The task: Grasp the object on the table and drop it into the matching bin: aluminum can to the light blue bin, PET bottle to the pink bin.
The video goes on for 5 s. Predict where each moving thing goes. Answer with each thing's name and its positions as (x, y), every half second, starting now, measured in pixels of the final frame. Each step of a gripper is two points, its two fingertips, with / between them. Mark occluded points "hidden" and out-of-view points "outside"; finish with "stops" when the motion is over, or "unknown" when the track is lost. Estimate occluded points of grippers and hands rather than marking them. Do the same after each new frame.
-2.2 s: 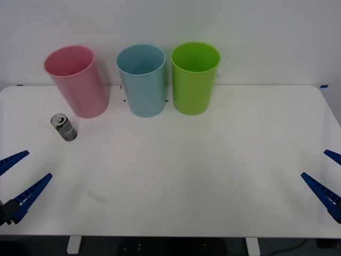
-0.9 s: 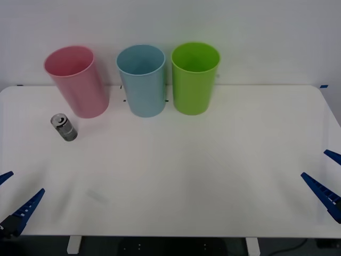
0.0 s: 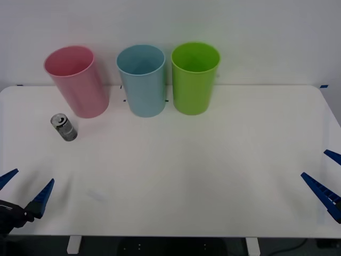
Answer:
robot's left gripper: (52, 181)/(19, 171) (52, 174)/(20, 170) (53, 165)/(21, 166) (62, 153)/(33, 154) (72, 142)/(45, 143) (77, 133)/(51, 135) (79, 128)/(52, 130) (82, 124)/(55, 126) (84, 122)/(57, 123) (77, 122)/(63, 123) (72, 123)/(70, 123)

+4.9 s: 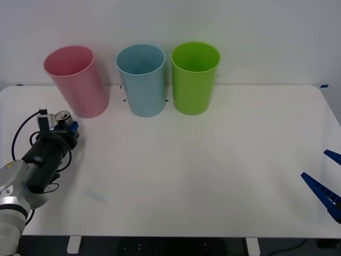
silver aluminum can: (67, 125) (66, 124) (65, 113) (64, 100) (70, 81) (84, 55) (101, 34) (123, 27) (131, 25) (136, 24) hidden
robot's left gripper: (72, 123)/(70, 123) (73, 122)/(70, 122) (73, 114)/(71, 114) (74, 98)/(72, 98) (69, 74)/(66, 74) (84, 50)/(82, 50) (107, 28)/(105, 28) (133, 23)/(130, 23) (142, 20)/(139, 20) (147, 20)/(133, 20) (154, 20)/(124, 20)

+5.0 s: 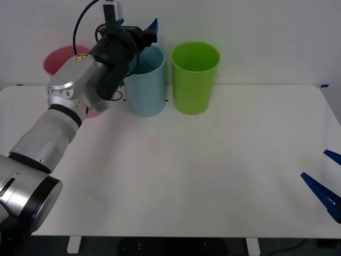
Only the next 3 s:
robot's left gripper: (154, 20)/(124, 20) (153, 21)/(124, 21) (140, 30)/(110, 29) (116, 49)/(88, 46) (80, 78)/(53, 69) (48, 97)/(23, 85) (29, 132)/(5, 115)

